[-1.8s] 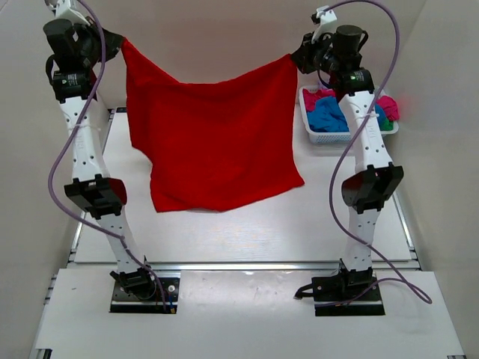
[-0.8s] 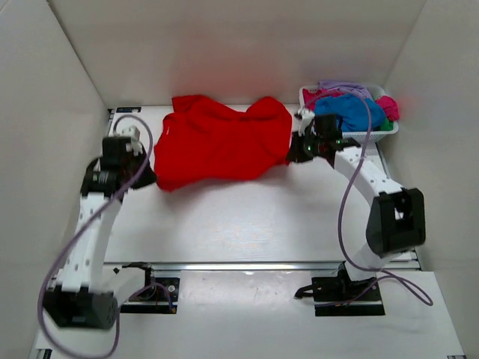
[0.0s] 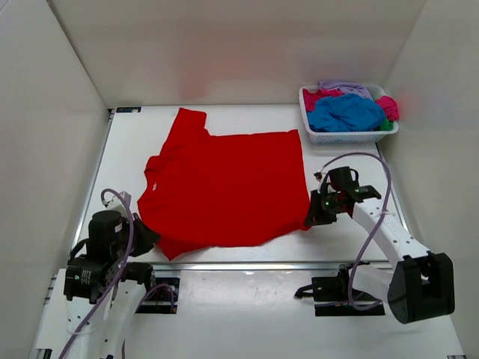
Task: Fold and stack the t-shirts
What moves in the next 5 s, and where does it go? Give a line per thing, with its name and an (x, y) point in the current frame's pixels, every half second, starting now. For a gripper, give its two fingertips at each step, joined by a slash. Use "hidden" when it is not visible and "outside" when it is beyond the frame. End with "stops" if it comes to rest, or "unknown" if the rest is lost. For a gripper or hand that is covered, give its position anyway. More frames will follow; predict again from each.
red t-shirt: (223, 187) (226, 193) (228, 188) (228, 181) stops
robot's left gripper: (159, 234)/(159, 234) (161, 240)/(161, 240) (164, 201)/(164, 201) (165, 171)/(165, 171) (160, 164)/(160, 164) (159, 172)/(159, 172) (155, 173)/(155, 173) (137, 180)/(156, 169) (143, 187)/(159, 178) (157, 209)/(174, 201) (153, 213)/(170, 207)
robot's right gripper: (304, 223)/(304, 223) (312, 242)/(312, 242) (309, 239)/(309, 239) (309, 215)/(309, 215) (308, 207)/(308, 207) (307, 201)/(307, 201) (308, 199)/(308, 199) (305, 196)/(318, 197) (308, 184)/(322, 184) (281, 191)/(294, 188) (273, 204)/(286, 202)

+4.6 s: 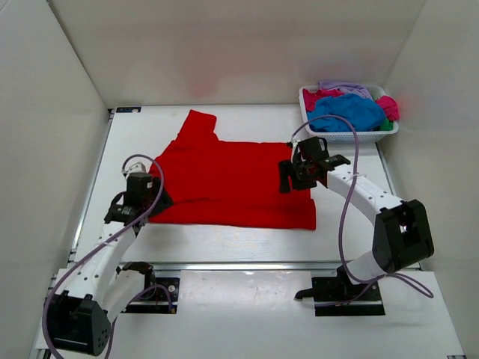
red t-shirt: (227, 178) (227, 178) (228, 180) (232, 183) (237, 187) (240, 188) stops
robot's left gripper: (155, 208)/(171, 199) (152, 214)/(168, 208) (156, 215)/(165, 212) (164, 224)/(171, 223) (171, 229)/(176, 228) (173, 241)/(177, 240) (164, 208)/(169, 207) (173, 152)/(184, 150) (190, 121)/(199, 119) (189, 126)/(204, 122) (193, 122)/(208, 118)
robot's right gripper: (281, 190)/(294, 187) (273, 213)/(286, 211) (275, 213)/(289, 213) (283, 220)/(298, 220) (289, 222)/(303, 223) (292, 224)/(307, 225) (297, 214)/(313, 215) (292, 197)/(308, 197) (294, 192)/(309, 193) (294, 191)/(309, 191) (295, 187)/(310, 188)

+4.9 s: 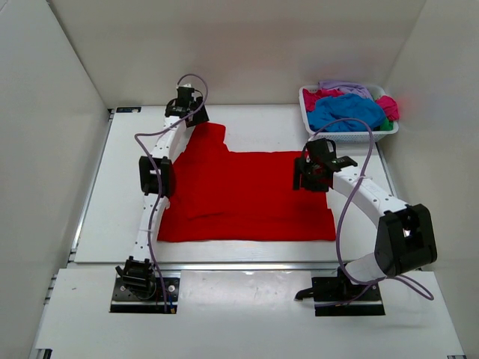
robot's left gripper: (193, 123)/(207, 119) (195, 121)/(209, 116) (202, 125)/(215, 123) (198, 124)/(207, 124) (194, 124)/(211, 124) (204, 125)/(204, 125) (204, 121)/(204, 121) (203, 109)/(203, 109) (203, 112)/(203, 112) (199, 115)/(199, 115) (198, 113)/(198, 113)
robot's right gripper: (295, 188)/(310, 189) (301, 183)/(315, 185) (306, 181)/(320, 184) (309, 179)/(323, 182) (310, 179)/(324, 181) (311, 178)/(324, 181) (313, 170)/(327, 173) (306, 151)/(325, 157) (308, 147)/(322, 151) (309, 150)/(318, 153) (311, 152)/(321, 155)

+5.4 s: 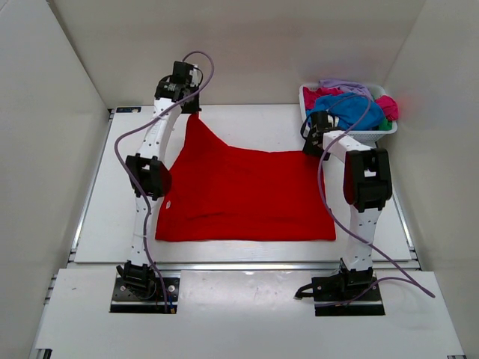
red t-shirt: (240, 189) (240, 188) (241, 195) (243, 205) (242, 209) stops
robot's left gripper: (195, 111)/(195, 111) (192, 107)/(192, 107) (185, 143)/(185, 143) (173, 173)/(173, 173) (171, 199)/(171, 199) (173, 215)/(173, 215) (174, 217)/(174, 217) (164, 221)/(179, 218) (180, 218)/(191, 216) (188, 211)/(192, 210) (187, 206)/(187, 206)
robot's right gripper: (311, 154)/(320, 157) (317, 157)/(317, 157) (316, 161)/(316, 161) (321, 166)/(321, 166) (321, 183)/(321, 183) (322, 199)/(323, 199) (328, 199)/(331, 201) (312, 188)/(316, 189) (295, 194)/(299, 194) (293, 204)/(296, 204) (293, 207)/(296, 207)

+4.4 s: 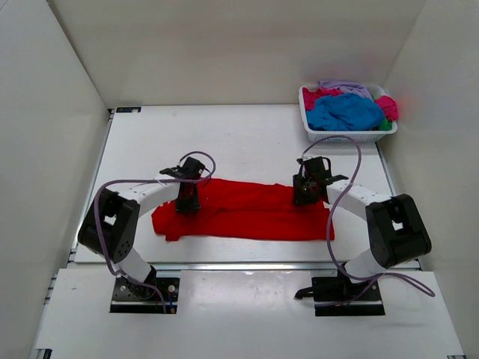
red t-shirt: (242, 210) (242, 211) (242, 211) (242, 211) (245, 205) (249, 194) (236, 190) stops
robot's left gripper: (185, 213)/(194, 212) (188, 206)/(189, 206) (200, 194)/(200, 194) (187, 206)/(197, 206) (191, 199)/(200, 199) (216, 153)/(224, 153) (223, 139)/(232, 139) (208, 117)/(222, 115) (199, 154)/(216, 156) (190, 225)/(205, 225) (209, 249)/(223, 251)
robot's right gripper: (293, 202)/(296, 202) (293, 207)/(296, 207) (293, 208)/(296, 207) (292, 208)/(296, 208) (286, 211)/(295, 211) (273, 226)/(279, 226) (239, 234)/(246, 233) (245, 231)/(260, 226) (257, 224)/(272, 218) (275, 238)/(289, 236) (270, 245)/(282, 243)

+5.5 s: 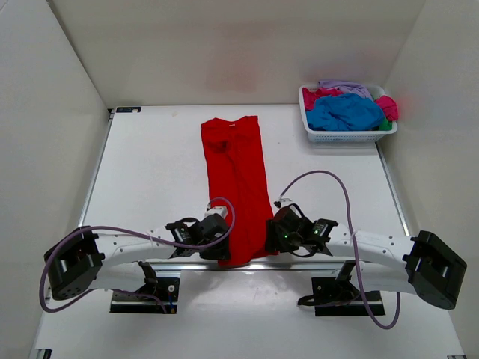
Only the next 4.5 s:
red t-shirt: (237, 191) (239, 197) (240, 191) (240, 178) (240, 176) stops
robot's left gripper: (219, 256)/(230, 257) (220, 262)/(220, 262) (218, 246)/(218, 246) (212, 207)/(212, 207) (213, 196)/(213, 196) (213, 192)/(213, 192) (206, 184)/(212, 182) (210, 176)/(220, 173) (210, 180)/(218, 178) (215, 174)/(215, 174)
robot's right gripper: (266, 249)/(275, 247) (269, 260)/(269, 260) (271, 251)/(271, 251) (268, 208)/(268, 208) (266, 195)/(266, 195) (264, 188)/(264, 188) (266, 180)/(269, 180) (263, 176)/(268, 174) (257, 180)/(263, 178) (257, 178)/(257, 178)

